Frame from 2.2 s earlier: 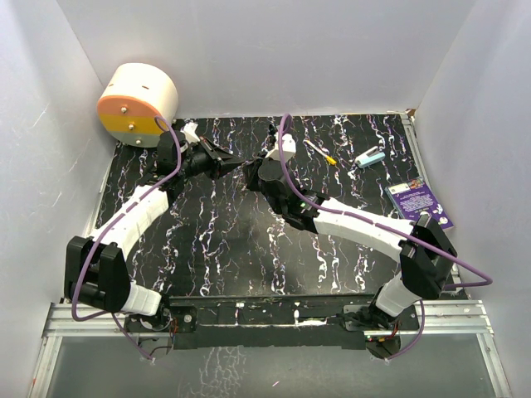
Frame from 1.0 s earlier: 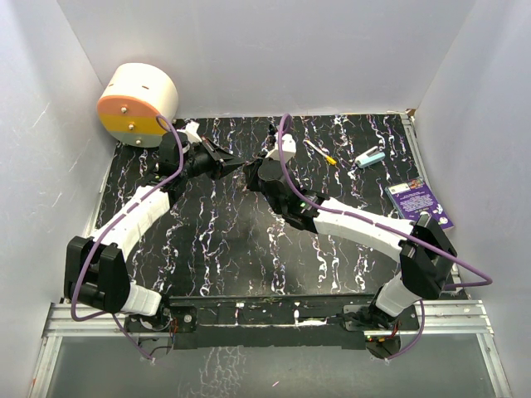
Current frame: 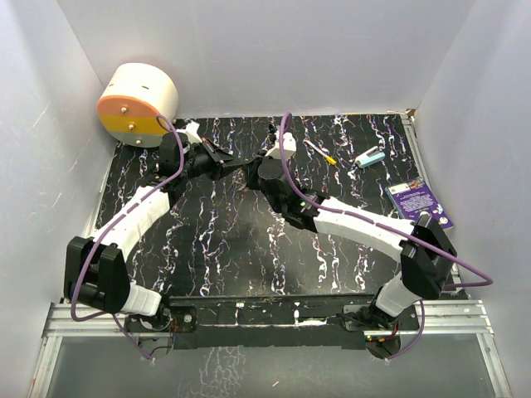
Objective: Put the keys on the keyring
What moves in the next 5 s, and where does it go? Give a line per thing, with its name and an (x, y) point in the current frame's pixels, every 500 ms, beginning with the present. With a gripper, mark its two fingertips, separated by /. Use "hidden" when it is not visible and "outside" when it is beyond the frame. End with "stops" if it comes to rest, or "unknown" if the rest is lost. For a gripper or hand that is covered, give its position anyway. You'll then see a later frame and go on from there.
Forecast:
metal keyring with keys: (248, 178) (248, 177) (248, 175) (248, 175) (248, 175) (249, 175) (249, 175) (255, 191) (263, 203) (270, 202) (270, 201)
small key: hidden hidden (247, 161) (247, 160) (247, 160) (247, 159) (249, 159) hidden hidden (244, 166) (236, 170)
robot's left gripper: (245, 162)/(245, 161) (245, 161)/(245, 160) (245, 160)/(245, 160) (245, 158)/(245, 157) (245, 158)/(245, 158) (246, 158)/(246, 157) (246, 157)/(246, 157) (246, 157)/(246, 156) (251, 156)/(251, 156) (237, 163)/(238, 163) (230, 170)/(231, 169)
robot's right gripper: (246, 165)/(247, 165) (246, 164)/(248, 164) (246, 164)/(248, 164) (246, 165)/(248, 165) (246, 165)/(248, 165) (246, 164)/(248, 164) (246, 164)/(248, 164) (247, 163)/(248, 163) (244, 168)/(245, 168) (282, 168)/(290, 170) (271, 189)/(279, 190)

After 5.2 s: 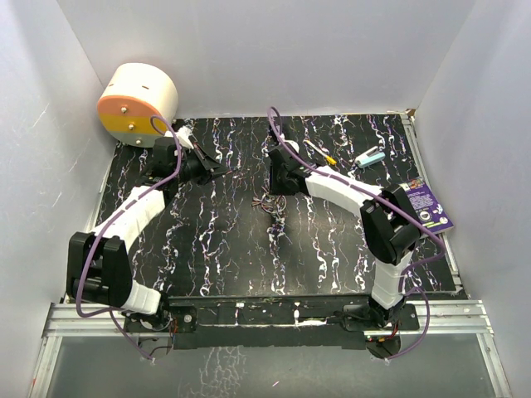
metal keyring with keys: (270, 201) (270, 201) (271, 202) (271, 203) (270, 203) (270, 203) (270, 203) (270, 204) (277, 217) (277, 224) (271, 219)
small key: (234, 170) (234, 170) (231, 168) (231, 168) (229, 168) (228, 168) (227, 168) (225, 168) (223, 168) (218, 167) (215, 166)
robot's left gripper: (229, 169)/(229, 169) (228, 169)/(229, 169) (227, 167)/(227, 166) (224, 165)/(225, 165) (223, 166)/(224, 166) (223, 166)/(224, 166) (223, 166)/(223, 165) (221, 166)/(222, 166) (218, 166)/(219, 165) (215, 165)/(215, 165) (213, 165)/(213, 165)
robot's right gripper: (272, 191)/(279, 191) (278, 186)/(284, 185) (280, 196)/(288, 193) (283, 212)/(289, 209) (278, 219)/(283, 217) (280, 211)/(286, 209) (279, 214)/(285, 212) (281, 215)/(282, 214) (290, 214)/(292, 213) (280, 222)/(281, 221) (278, 220)/(279, 220)

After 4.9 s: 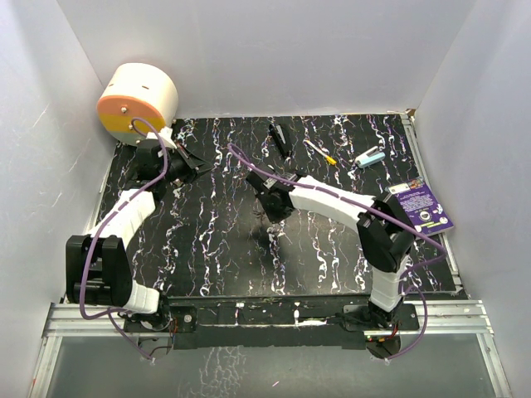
metal keyring with keys: (269, 214) (281, 237) (290, 254) (281, 240) (277, 233) (277, 233) (277, 233) (277, 233) (277, 233) (276, 232) (275, 225)
small key: (216, 167) (212, 166) (208, 165) stops
robot's left gripper: (213, 165)/(213, 165) (208, 162)/(209, 162) (205, 163)/(205, 163) stops
robot's right gripper: (277, 220)/(278, 219) (291, 229)/(293, 228) (282, 237)/(283, 236) (273, 225)/(274, 224) (263, 194)/(271, 190) (278, 220)/(284, 218) (275, 223)/(280, 221) (272, 223)/(277, 220) (271, 224)/(276, 222) (273, 224)/(275, 224) (265, 213)/(268, 212)

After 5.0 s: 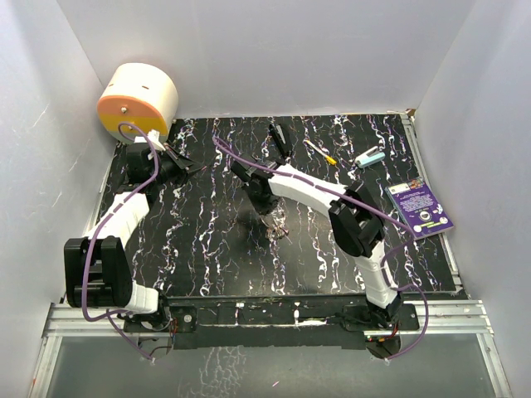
robot's right gripper: (265, 213)/(267, 212) (266, 207)/(270, 205) (276, 220)/(280, 218) (271, 217)/(275, 214) (270, 219)/(274, 216) (272, 220)/(273, 219) (271, 215)/(272, 214) (261, 202)/(263, 201) (276, 220)/(280, 216) (275, 215)/(280, 211) (278, 215)/(281, 211)

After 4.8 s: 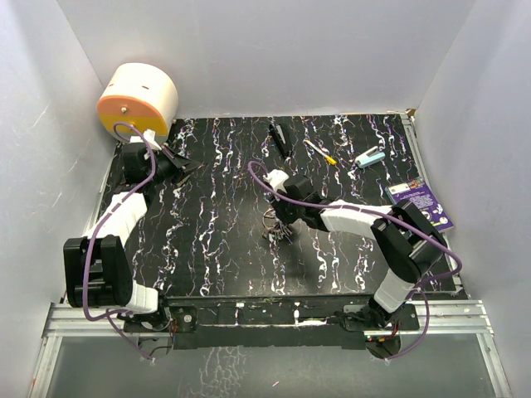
metal keyring with keys: (275, 224) (275, 224) (275, 224) (275, 224) (275, 224) (277, 224) (268, 221) (252, 214) (241, 201) (237, 188) (234, 185)
small key: (201, 166) (200, 166) (200, 166) (200, 166) (200, 167) (201, 166) (210, 166) (223, 169) (236, 170) stops
robot's left gripper: (198, 163)/(199, 163) (198, 163)/(198, 163) (198, 164)/(198, 163) (198, 165)/(198, 164) (198, 165)/(198, 164) (198, 165)/(198, 164) (201, 163)/(201, 162) (219, 167)/(220, 166) (231, 168)/(232, 167) (235, 171)/(235, 170) (236, 171)/(236, 171)
robot's right gripper: (277, 214)/(281, 211) (272, 212)/(276, 208) (272, 216)/(275, 213) (271, 216)/(273, 214) (271, 216)/(273, 214) (273, 215)/(274, 214) (269, 211)/(270, 210) (260, 205)/(261, 204) (246, 195)/(247, 194) (242, 182)/(243, 181) (239, 179)/(240, 178)

